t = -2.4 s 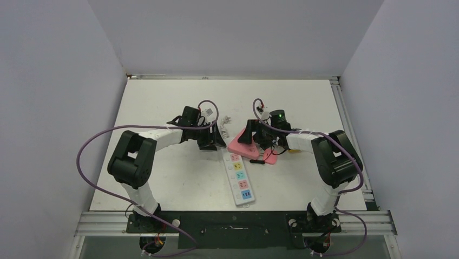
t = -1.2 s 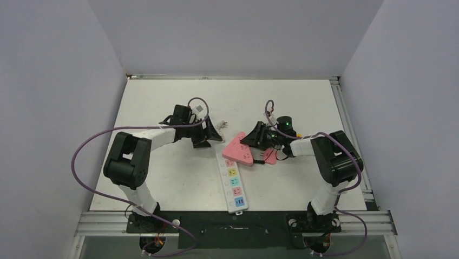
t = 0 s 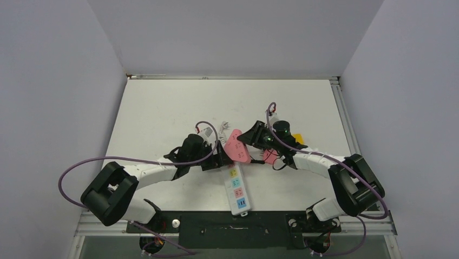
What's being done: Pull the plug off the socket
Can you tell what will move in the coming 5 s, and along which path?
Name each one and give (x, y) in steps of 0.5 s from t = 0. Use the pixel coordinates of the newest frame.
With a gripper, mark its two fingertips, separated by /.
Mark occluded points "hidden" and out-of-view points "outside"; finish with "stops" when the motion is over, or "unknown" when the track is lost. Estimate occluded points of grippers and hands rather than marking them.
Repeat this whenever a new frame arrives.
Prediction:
pink triangular plug adapter: (236, 147) (237, 146) (238, 145) (240, 143) (240, 144) (241, 143) (244, 144) (249, 147) (249, 146) (249, 143) (249, 141)
white power strip: (234, 180) (236, 179) (238, 178) (240, 177) (239, 178) (238, 178) (240, 177) (246, 181) (245, 180) (244, 177) (243, 174)
robot's left gripper: (222, 165)/(233, 162) (224, 174)/(238, 170) (229, 172)/(242, 168) (232, 171)/(243, 166) (232, 171)/(243, 167) (231, 170)/(243, 166) (234, 170)/(244, 167) (232, 171)/(235, 170) (229, 172)/(235, 169) (222, 166)/(233, 164) (228, 170)/(240, 168)
robot's right gripper: (238, 138)/(241, 139) (236, 138)/(240, 139) (236, 136)/(240, 137) (236, 146)/(242, 147) (237, 148)/(241, 149) (237, 147)/(241, 149) (241, 149)/(245, 150) (246, 151)/(250, 152) (246, 149)/(250, 151) (245, 140)/(249, 141) (246, 143)/(249, 144)

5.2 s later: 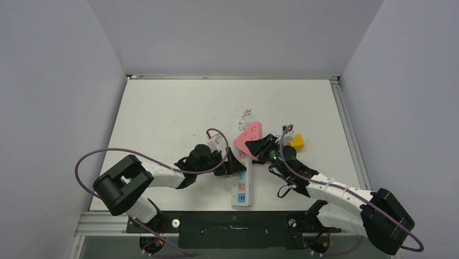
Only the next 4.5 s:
pink triangular plug adapter: (250, 140) (251, 140) (254, 141) (254, 141) (252, 133) (263, 126) (265, 133) (262, 136) (263, 132) (265, 130)
white power strip: (242, 173) (243, 173) (243, 174) (244, 174) (242, 174) (232, 166) (220, 156) (216, 153) stops
robot's left gripper: (235, 170)/(246, 168) (240, 170)/(254, 169) (241, 172)/(253, 171) (242, 172)/(253, 171) (240, 173)/(251, 171) (230, 167)/(242, 164) (213, 155)/(226, 151) (207, 152)/(223, 147) (201, 148)/(217, 142) (174, 123)/(191, 114)
robot's right gripper: (246, 142)/(250, 144) (248, 143)/(252, 145) (250, 144)/(253, 146) (252, 143)/(255, 146) (245, 132)/(248, 133) (256, 133)/(260, 134) (262, 134)/(265, 136) (256, 139)/(264, 144) (259, 136)/(274, 143) (277, 125)/(295, 131)

